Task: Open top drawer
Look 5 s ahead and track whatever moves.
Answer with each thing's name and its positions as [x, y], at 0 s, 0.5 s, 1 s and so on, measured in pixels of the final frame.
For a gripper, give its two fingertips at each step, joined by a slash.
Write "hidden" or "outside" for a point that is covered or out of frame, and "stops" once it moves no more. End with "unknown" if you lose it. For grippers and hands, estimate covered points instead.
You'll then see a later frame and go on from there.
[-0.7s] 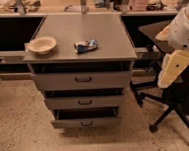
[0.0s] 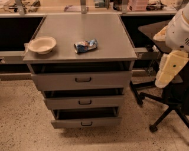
gray drawer with black handle: [82, 75] [82, 75] [82, 75] [82, 75] [82, 75] [82, 75] [82, 75] [82, 76] [82, 79] [82, 83] [82, 84]
robot gripper: [154, 38]/[159, 86] [135, 63]/[144, 105] [127, 72]/[137, 111] [124, 72]/[134, 110] [121, 72]/[131, 107] [117, 71]/[128, 102] [115, 70]/[124, 95] [113, 70]/[121, 91] [113, 76]/[121, 96] [111, 82]/[121, 103] [109, 84]/[120, 106]

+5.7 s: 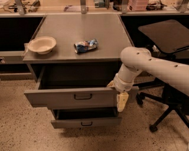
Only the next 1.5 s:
gray drawer with black handle: [82, 86] [81, 92] [81, 98] [81, 102]
robot gripper: [107, 87]/[120, 111] [110, 92]/[122, 115] [113, 97]/[125, 120] [115, 101]/[127, 123]

